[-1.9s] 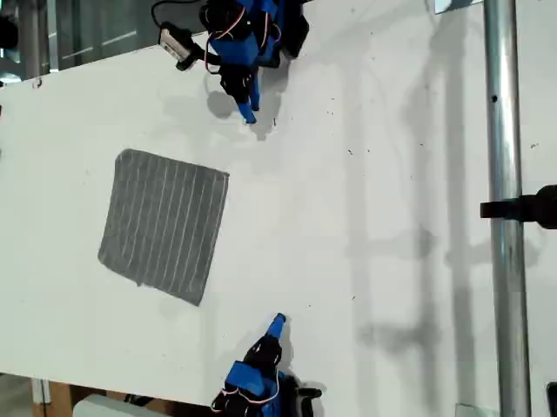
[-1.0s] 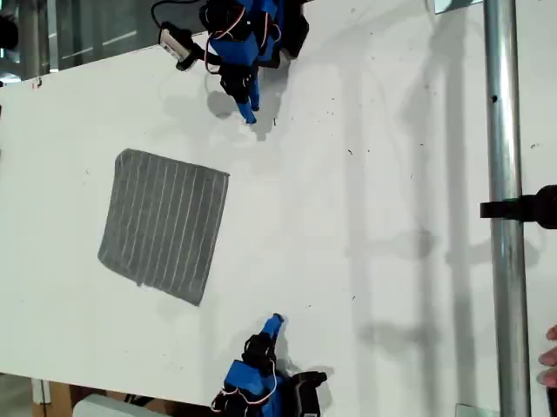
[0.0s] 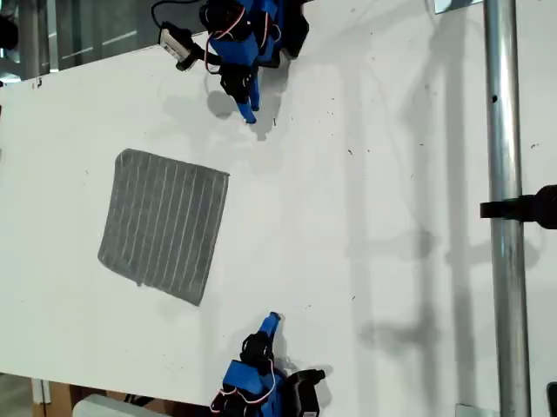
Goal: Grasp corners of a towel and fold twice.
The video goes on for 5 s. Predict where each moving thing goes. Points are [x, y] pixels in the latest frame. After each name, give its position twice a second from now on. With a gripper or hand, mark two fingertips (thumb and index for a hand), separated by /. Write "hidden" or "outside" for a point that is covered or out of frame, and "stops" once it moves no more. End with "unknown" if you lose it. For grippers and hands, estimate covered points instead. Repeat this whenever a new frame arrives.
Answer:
robot's right gripper: [255, 110]/[259, 101] [253, 109]/[257, 101] [255, 111]/[256, 110] [246, 116]/[246, 116] [212, 154]/[212, 154] [192, 181]/[189, 169] [203, 173]/[194, 152] [211, 173]/[203, 154] [206, 177]/[197, 157] [199, 173]/[191, 153] [204, 176]/[196, 157]

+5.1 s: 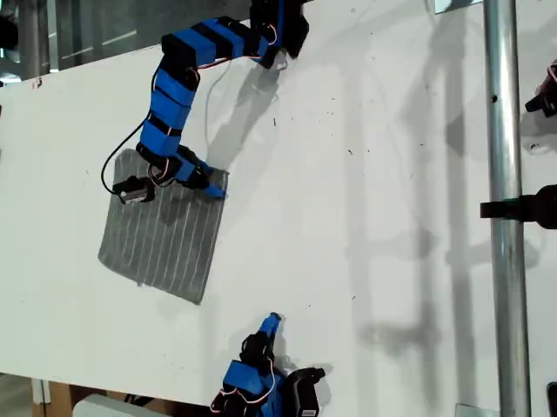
gray striped towel: [164, 223] [161, 222] [161, 222] [164, 222] [164, 221] [164, 221] [164, 222] [198, 222] [207, 222] [197, 219] [181, 213]
hand on the left: outside outside outside outside [546, 338]/[554, 332] outside outside outside outside [549, 342]/[555, 327] [542, 337]/[554, 319]
robot's left gripper: [275, 313]/[275, 313] [274, 313]/[274, 313] [246, 303]/[246, 303] [208, 281]/[206, 286] [187, 280]/[178, 300] [199, 281]/[193, 300] [204, 282]/[203, 282] [237, 289]/[236, 290] [224, 285]/[224, 285] [170, 270]/[169, 270] [150, 264]/[150, 264]
robot's right gripper: [208, 175]/[200, 156] [208, 174]/[208, 173] [212, 176]/[212, 176] [217, 181]/[217, 181] [217, 181]/[216, 181] [213, 181]/[213, 181] [213, 181]/[213, 181] [252, 180]/[252, 180] [235, 167]/[235, 167] [189, 155]/[189, 155] [151, 150]/[151, 149]

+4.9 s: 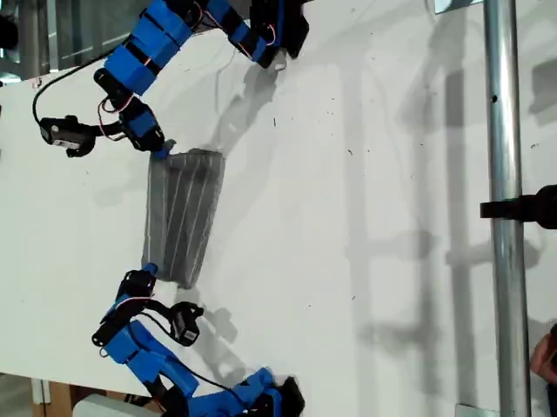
gray striped towel: [180, 214] [182, 213] [193, 212] [172, 214] [185, 219] [189, 219] [194, 220] [194, 220] [194, 220] [193, 223] [195, 213]
hand on the left: [544, 340]/[554, 326] [537, 329]/[554, 302] [533, 371]/[545, 313] [530, 324]/[549, 324] outside outside outside outside outside outside outside
hand on the right: outside outside outside [554, 21]/[543, 6] outside outside outside outside outside outside [554, 96]/[536, 83]
robot's left gripper: [156, 265]/[156, 266] [155, 262]/[154, 263] [171, 267]/[171, 268] [144, 265]/[144, 266] [171, 278]/[170, 278] [200, 281]/[198, 288] [176, 288]/[173, 301] [213, 298]/[211, 301] [256, 309]/[256, 309] [265, 308]/[265, 308] [264, 308]/[264, 308]
robot's right gripper: [160, 153]/[160, 153] [160, 148]/[160, 148] [182, 156]/[182, 156] [137, 142]/[137, 141] [180, 152]/[180, 152] [210, 151]/[208, 145] [185, 128]/[183, 101] [193, 97]/[199, 69] [197, 121]/[205, 98] [197, 151]/[206, 128] [193, 169]/[196, 162]

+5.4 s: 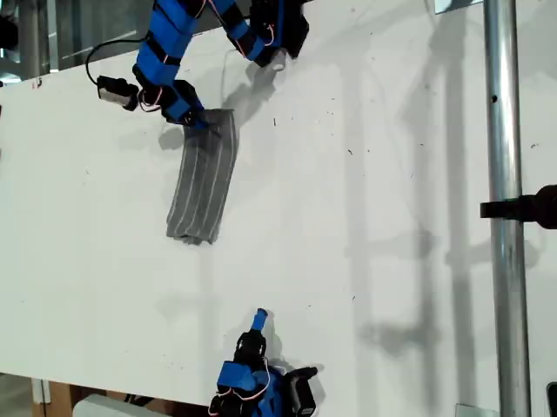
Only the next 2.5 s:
gray striped towel: [203, 177] [201, 185] [198, 195] [189, 215] stops
robot's left gripper: [264, 309]/[264, 309] [264, 309]/[264, 309] [265, 309]/[265, 309] [265, 309]/[265, 309] [266, 310]/[266, 310] [277, 317]/[277, 319]
robot's right gripper: [201, 122]/[201, 121] [191, 153]/[191, 152] [175, 200]/[175, 199] [133, 218]/[134, 215] [188, 160]/[188, 160] [238, 108]/[238, 107]

